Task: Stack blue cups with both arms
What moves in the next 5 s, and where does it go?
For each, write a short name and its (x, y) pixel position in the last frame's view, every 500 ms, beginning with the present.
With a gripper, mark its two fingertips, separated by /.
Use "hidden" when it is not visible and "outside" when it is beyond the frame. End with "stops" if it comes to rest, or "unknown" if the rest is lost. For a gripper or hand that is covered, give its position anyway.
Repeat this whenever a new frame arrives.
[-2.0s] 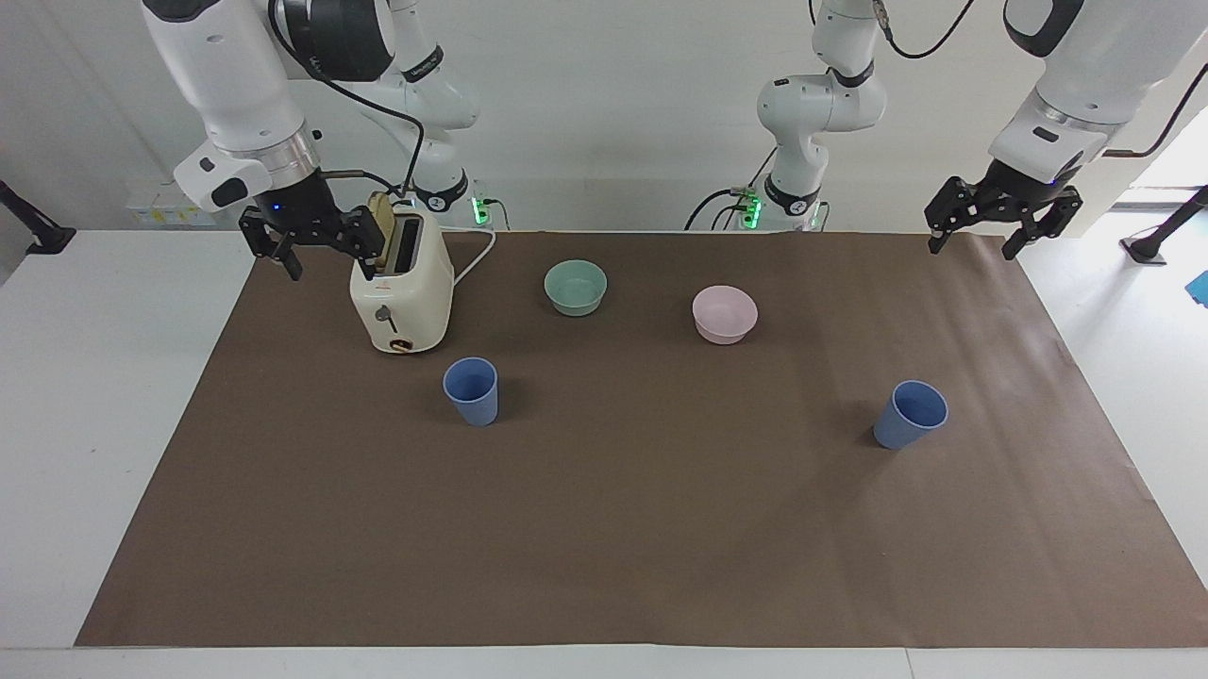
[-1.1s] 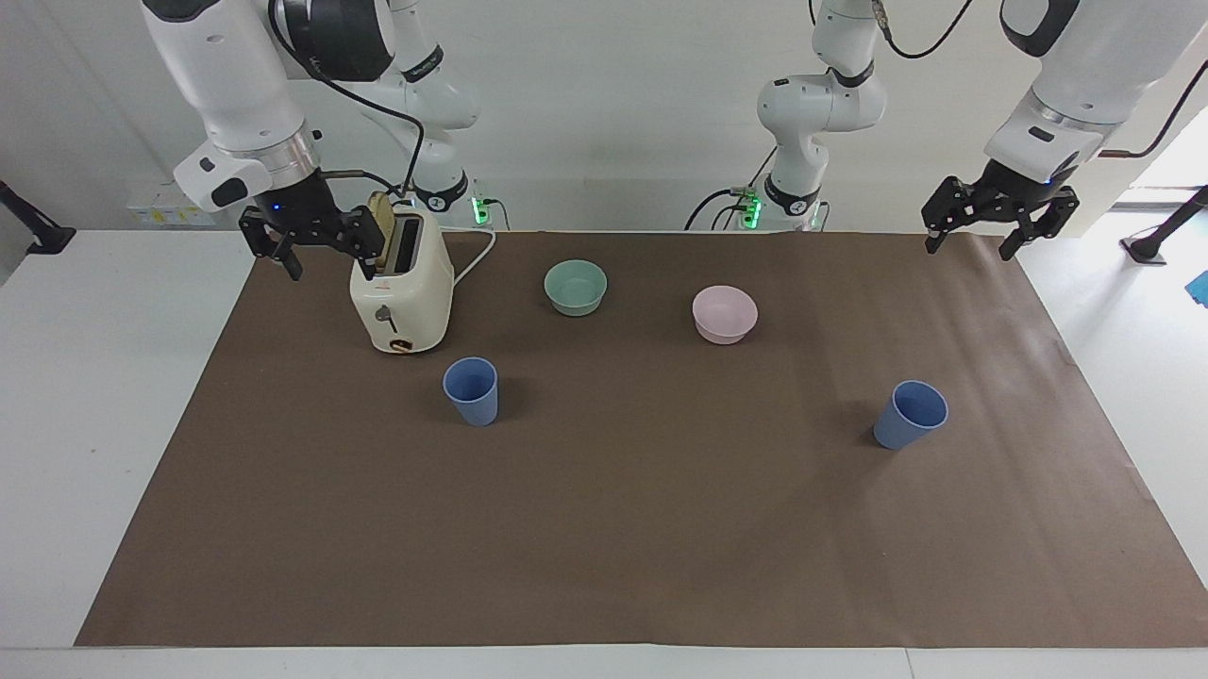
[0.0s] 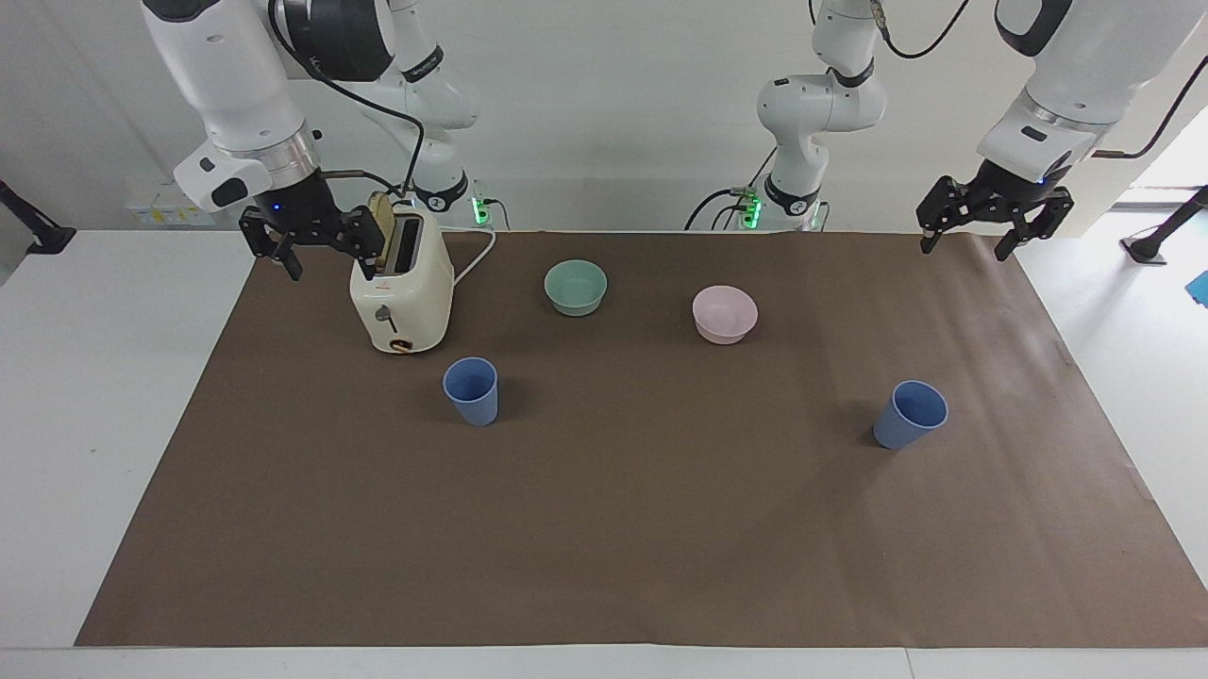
robot's left gripper: (930, 248)/(1000, 254) (933, 250)/(1003, 255) (933, 250)/(1003, 256) (936, 251)/(1005, 257) (940, 253)/(1010, 258) (947, 274)/(1016, 278) (948, 318)/(1011, 322) (937, 363)/(995, 365) (930, 392)/(985, 394) (922, 410)/(975, 411) (926, 413)/(964, 414)

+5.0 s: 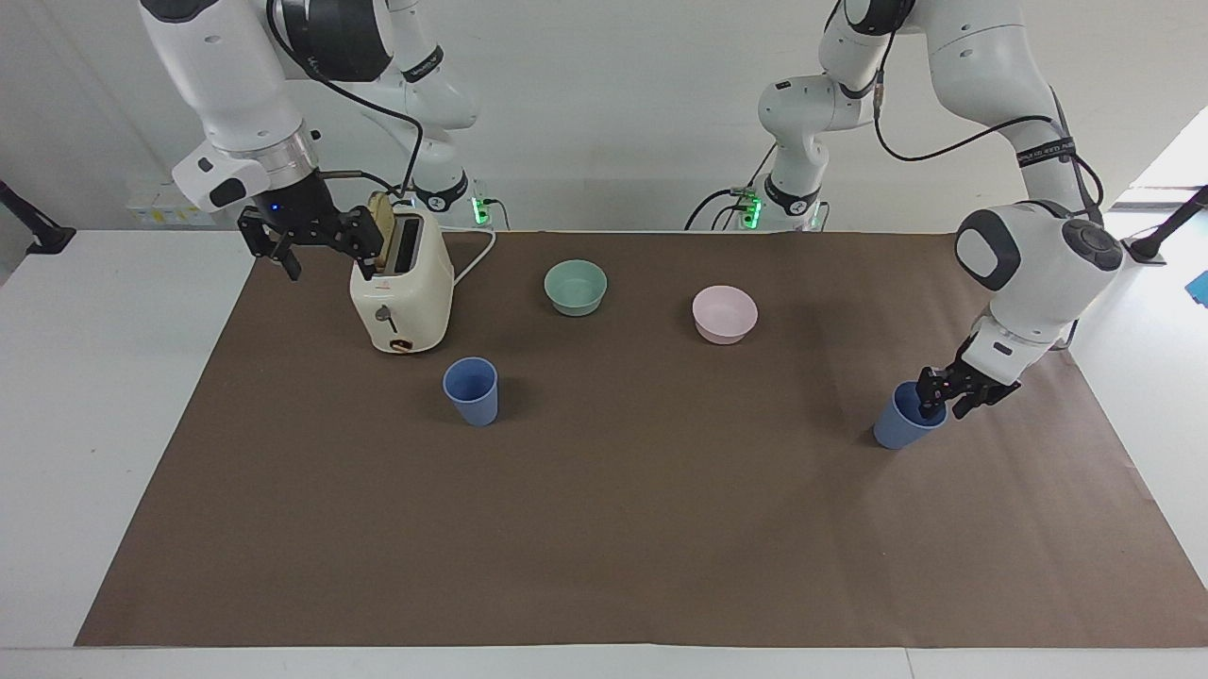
blue plastic cup: (910, 415) (911, 415) (895, 403) (794, 397) (707, 391) (674, 387) stops
robot's left gripper: (927, 414)/(961, 414) (939, 416)/(942, 416) (921, 403)/(924, 403) (822, 400)/(825, 400) (715, 392)/(717, 392) (689, 385)/(698, 387) (678, 378)/(729, 385) (759, 359)/(816, 365) (868, 328)/(933, 333) (945, 279)/(1015, 283) (952, 274)/(1023, 280)
robot's right gripper: (299, 275)/(366, 275) (299, 275)/(366, 275) (299, 275)/(366, 275) (299, 275)/(366, 275) (299, 275)/(366, 275) (298, 275)/(366, 275) (305, 291)/(371, 291) (347, 344)/(408, 341) (407, 389)/(463, 383) (412, 391)/(465, 385) (430, 393)/(453, 391)

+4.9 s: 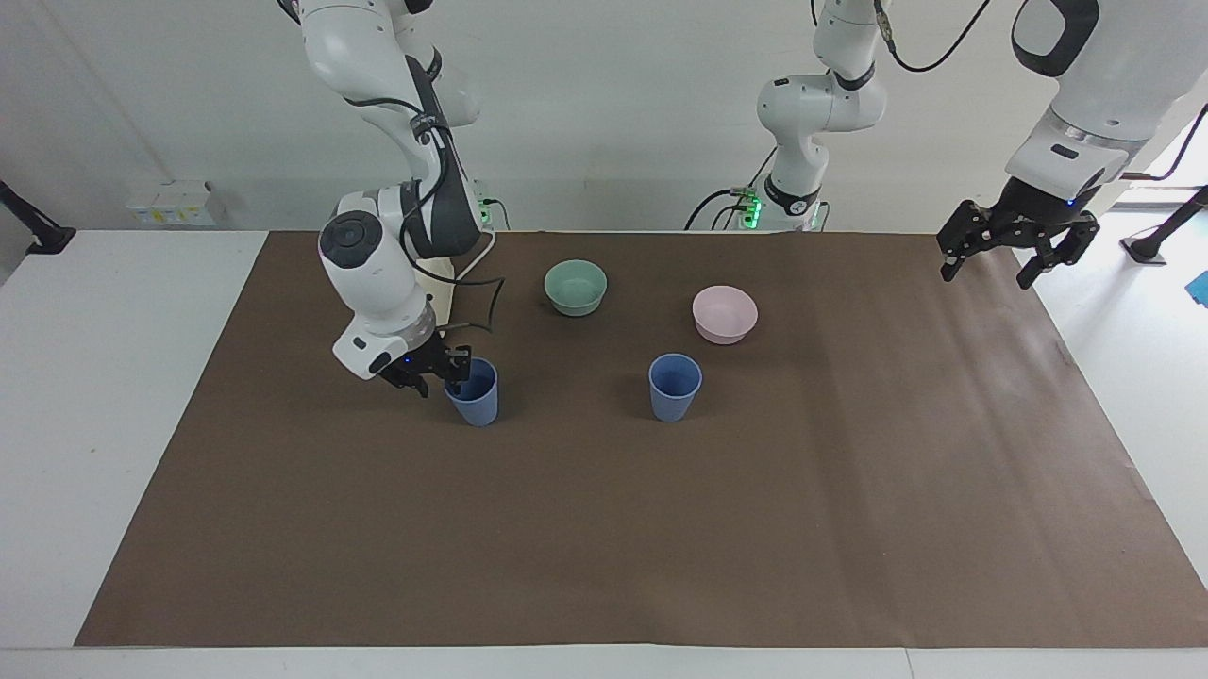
blue plastic cup: (472, 390) (469, 398) (510, 388) (608, 374) (671, 351) (685, 352) (683, 362) (677, 376) stops
robot's right gripper: (425, 393)/(457, 390) (441, 395)/(443, 395) (477, 383)/(480, 382) (580, 367)/(583, 368) (648, 331)/(651, 332) (656, 339)/(660, 339) (655, 351)/(658, 351) (651, 365)/(656, 366) (626, 361)/(673, 366) (544, 314)/(606, 323) (381, 273)/(451, 276)

